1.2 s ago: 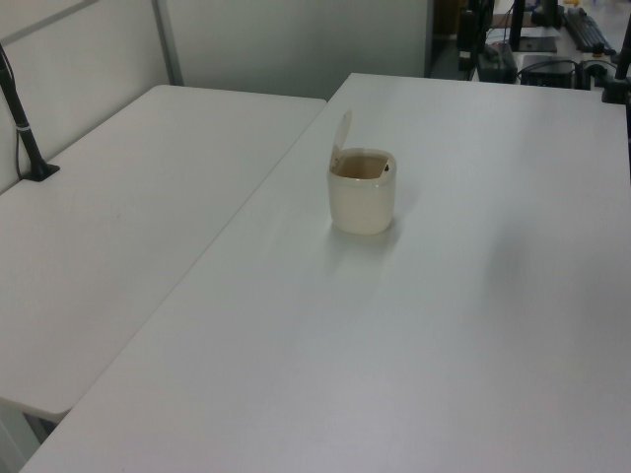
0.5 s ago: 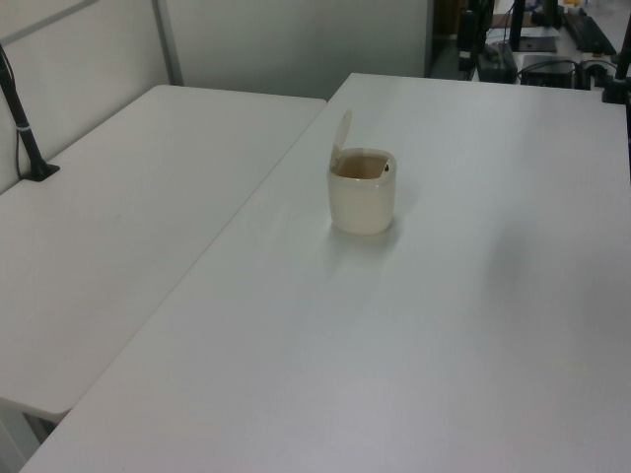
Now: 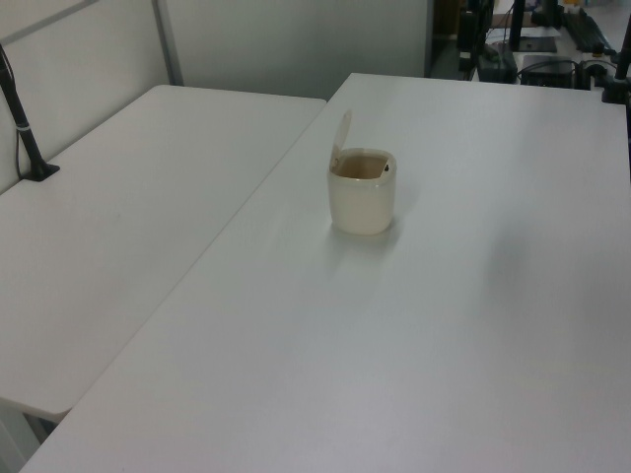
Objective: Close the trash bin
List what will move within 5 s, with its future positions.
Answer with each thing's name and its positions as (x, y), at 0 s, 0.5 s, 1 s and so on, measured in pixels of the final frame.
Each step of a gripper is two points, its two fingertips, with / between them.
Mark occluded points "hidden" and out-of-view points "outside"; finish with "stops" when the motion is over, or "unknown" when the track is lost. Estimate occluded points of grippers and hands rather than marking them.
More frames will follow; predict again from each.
cream trash bin lid: (341, 139) (341, 139) (341, 139) (341, 139) (341, 139) (341, 139) (341, 139) (349, 142) (359, 159) (362, 164) (362, 164)
gripper: (477, 55)/(465, 71) (472, 66)/(469, 72) (458, 71)/(458, 71) (414, 62)/(414, 62) (356, 55)/(356, 55) (332, 82)/(331, 83) (330, 105)/(330, 105) (348, 128)/(348, 128) (371, 152)/(371, 152) (374, 162)/(374, 162) (387, 141)/(387, 141)

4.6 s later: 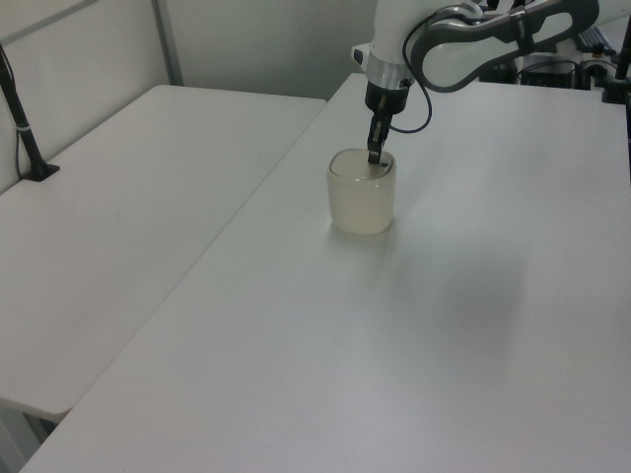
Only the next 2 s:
gripper: (373, 161)/(373, 161) (401, 126)/(401, 126) (442, 86)/(442, 86) (470, 70)/(470, 71) (478, 62)/(470, 76)

